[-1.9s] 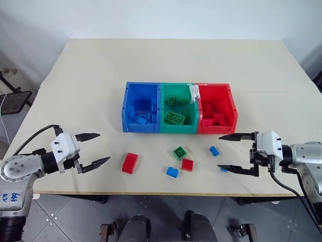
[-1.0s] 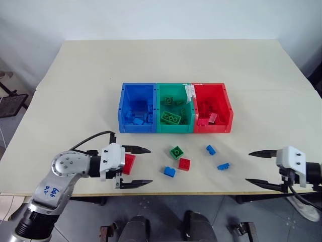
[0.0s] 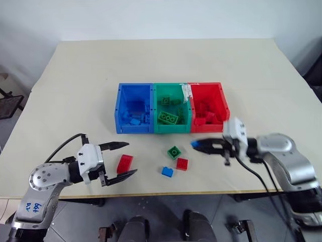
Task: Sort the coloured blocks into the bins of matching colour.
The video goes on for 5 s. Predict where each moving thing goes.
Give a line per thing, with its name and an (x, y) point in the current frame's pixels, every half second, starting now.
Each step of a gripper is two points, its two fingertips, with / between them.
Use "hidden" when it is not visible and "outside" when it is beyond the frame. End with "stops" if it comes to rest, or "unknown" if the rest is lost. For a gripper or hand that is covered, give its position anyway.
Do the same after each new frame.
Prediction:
narrow blue brick: (196, 144) (149, 120) (133, 109) (135, 108) (137, 108) (137, 108) (132, 110) (130, 110) (133, 109) (136, 108) (139, 108)
small narrow blue brick: hidden (206, 149) (209, 149) (210, 150) (212, 151) (212, 150) (159, 113) (132, 111) (131, 112) (135, 112) (138, 111)
left gripper: (129, 144)/(137, 170) (108, 141)/(122, 162) (116, 135)/(129, 158) (139, 136)/(145, 162) (144, 141)/(148, 167) (140, 143)/(146, 169) (116, 143)/(128, 164) (110, 141)/(125, 162) (119, 139)/(131, 162) (130, 142)/(138, 165) (168, 137)/(175, 162)
right gripper: (194, 142)/(193, 148) (156, 108)/(150, 119) (164, 100)/(160, 123) (230, 133)/(221, 157) (228, 137)/(216, 154) (214, 144)/(208, 151) (159, 111)/(157, 117) (143, 93)/(134, 111) (175, 108)/(165, 132) (217, 135)/(212, 162) (223, 143)/(218, 172)

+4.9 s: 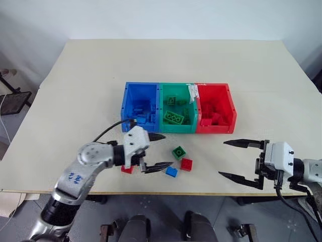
green square brick: (179, 153) (180, 152) (181, 152) (179, 135) (176, 119) (181, 105) (175, 107) (169, 108) (168, 108) (169, 108) (172, 108)
left gripper: (166, 137)/(174, 162) (174, 137)/(181, 160) (178, 143)/(183, 164) (174, 130)/(180, 146) (170, 116)/(177, 129) (167, 106)/(173, 119) (131, 120)/(139, 136) (96, 134)/(105, 154) (141, 141)/(147, 162) (186, 148)/(189, 170) (188, 157)/(191, 169)
right gripper: (223, 143)/(218, 172) (224, 145)/(217, 174) (225, 141)/(217, 170) (232, 132)/(220, 159) (240, 124)/(223, 148) (243, 120)/(225, 143) (226, 125)/(213, 150) (209, 129)/(202, 158) (222, 143)/(214, 171) (236, 157)/(227, 183) (237, 153)/(226, 178)

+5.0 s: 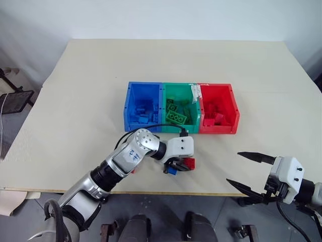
narrow blue brick: (141, 107) (142, 107) (143, 107) hidden (138, 108) (135, 109) (137, 108) hidden hidden (133, 109) (134, 109)
small narrow blue brick: (140, 110) (141, 110) (142, 110) hidden (137, 111) (134, 112) (136, 112) hidden hidden (132, 113) (133, 112)
green square brick: (172, 108) hidden hidden hidden (169, 108) (166, 109) (168, 109) (171, 108) (171, 108) (166, 109) (166, 109)
red square brick: (189, 163) (206, 123) (212, 102) (205, 107) (205, 107) (202, 107) (204, 107) (206, 107) (206, 107) (201, 107) (201, 107)
wide blue brick: (172, 170) (173, 170) (172, 170) (169, 170) (169, 170) (167, 170) (170, 168) (163, 138) (148, 110) (140, 105) (140, 105)
left gripper: (188, 157)/(191, 169) (208, 117)/(213, 128) (214, 90)/(221, 106) (171, 106)/(179, 131) (113, 134)/(121, 159) (152, 146)/(155, 171) (170, 157)/(171, 172) (160, 134)/(163, 142) (148, 104)/(155, 112) (120, 109)/(133, 125) (83, 136)/(96, 156)
right gripper: (237, 153)/(226, 178) (264, 141)/(242, 159) (273, 130)/(246, 147) (244, 127)/(226, 150) (213, 134)/(209, 163) (222, 153)/(218, 182) (229, 160)/(224, 188) (230, 145)/(219, 171) (227, 125)/(212, 148) (216, 123)/(205, 148) (198, 137)/(196, 164)

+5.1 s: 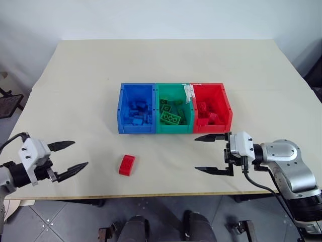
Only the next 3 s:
narrow blue brick: (135, 109) (135, 109) (139, 108) (142, 108) (141, 107) hidden hidden
small narrow blue brick: (134, 112) (134, 112) (138, 112) (141, 111) (140, 111) hidden hidden
red square brick: (202, 107) (202, 107) (206, 108) (209, 108) hidden (203, 107) (198, 106)
wide blue brick: (141, 105) (141, 105) (145, 104) (148, 104) (147, 104) hidden (138, 106)
long red brick: (127, 165) (127, 165) (153, 142) (178, 120) (205, 106) (213, 104) (207, 104)
left gripper: (75, 142)/(89, 162) (121, 149)/(138, 164) (147, 131)/(160, 145) (173, 113)/(183, 126) (203, 99)/(211, 111) (190, 94)/(199, 113) (156, 112)/(164, 138)
right gripper: (194, 140)/(195, 167) (201, 145)/(200, 172) (221, 142)/(212, 164) (241, 138)/(225, 156) (255, 137)/(233, 153) (243, 133)/(223, 151) (227, 128)/(212, 149)

